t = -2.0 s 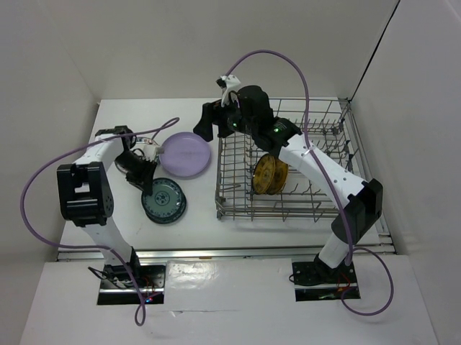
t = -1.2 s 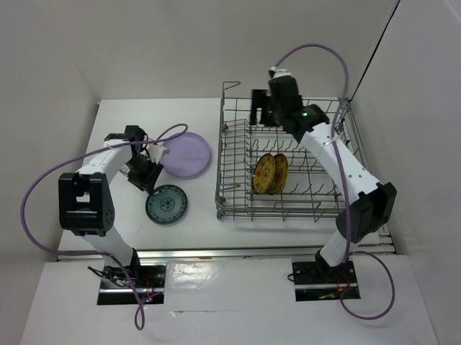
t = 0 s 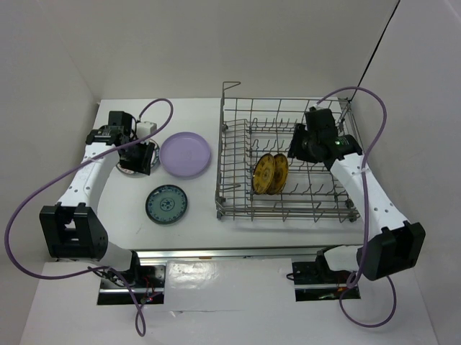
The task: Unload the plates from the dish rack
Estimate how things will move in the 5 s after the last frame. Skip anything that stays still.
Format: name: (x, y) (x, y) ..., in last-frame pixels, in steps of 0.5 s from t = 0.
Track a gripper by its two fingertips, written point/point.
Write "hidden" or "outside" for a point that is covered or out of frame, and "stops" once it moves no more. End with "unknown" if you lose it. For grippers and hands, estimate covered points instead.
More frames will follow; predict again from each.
yellow patterned plate: (277, 174) (278, 173) (252, 145) (190, 145) (173, 148) (172, 157) (159, 194) (159, 207) (156, 211) stops
robot's left gripper: (140, 170)/(150, 173) (138, 169)/(148, 172) (137, 151)/(155, 156) (152, 148)/(167, 154) (153, 153)/(166, 157) (158, 160)/(159, 161) (147, 199)/(148, 199) (152, 208)/(153, 209) (141, 207)/(151, 211) (138, 199)/(152, 207) (135, 194)/(153, 204)
robot's right gripper: (289, 154)/(301, 157) (288, 172)/(288, 172) (299, 112)/(300, 112) (202, 138)/(203, 138) (185, 145)/(185, 144) (182, 150)/(187, 147) (191, 142)/(205, 136) (202, 137)/(218, 131) (204, 138)/(221, 133) (216, 136)/(235, 131) (229, 132)/(249, 129)

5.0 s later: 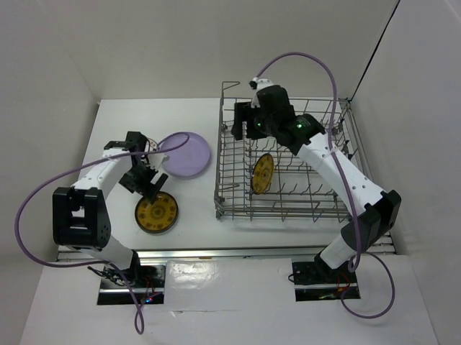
yellow patterned plate: (263, 174) (263, 174) (269, 147) (230, 140) (178, 151) (170, 159) (170, 165) (160, 179) (157, 207) (160, 214) (164, 216)
robot's left gripper: (134, 192)/(153, 202) (123, 168)/(147, 174) (121, 169)/(146, 173) (134, 156)/(157, 160) (146, 150)/(165, 157) (149, 155)/(161, 158) (157, 164)/(157, 164) (143, 179)/(143, 179) (143, 205)/(143, 205) (138, 208)/(147, 213) (133, 199)/(145, 204)
robot's right gripper: (234, 131)/(254, 128) (265, 163)/(280, 163) (277, 154)/(278, 154) (252, 112)/(253, 112) (182, 141)/(183, 140) (175, 148)/(176, 147) (179, 152)/(181, 150) (174, 156)/(187, 148) (184, 145)/(199, 137) (186, 145)/(202, 138) (193, 145)/(210, 137)

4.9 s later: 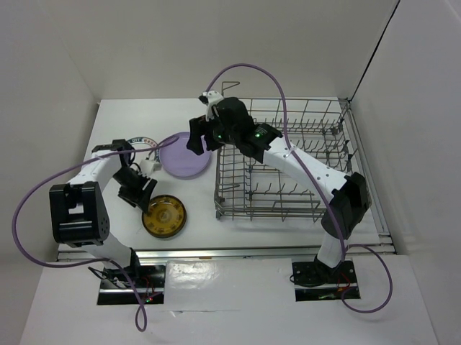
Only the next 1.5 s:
robot's left gripper: (136, 206)/(147, 211) (79, 165)/(105, 161) (47, 186)/(75, 174) (51, 190)/(80, 179)
robot's right gripper: (188, 145)/(204, 138) (282, 121)/(309, 126) (318, 143)/(346, 156) (326, 153)/(354, 166)

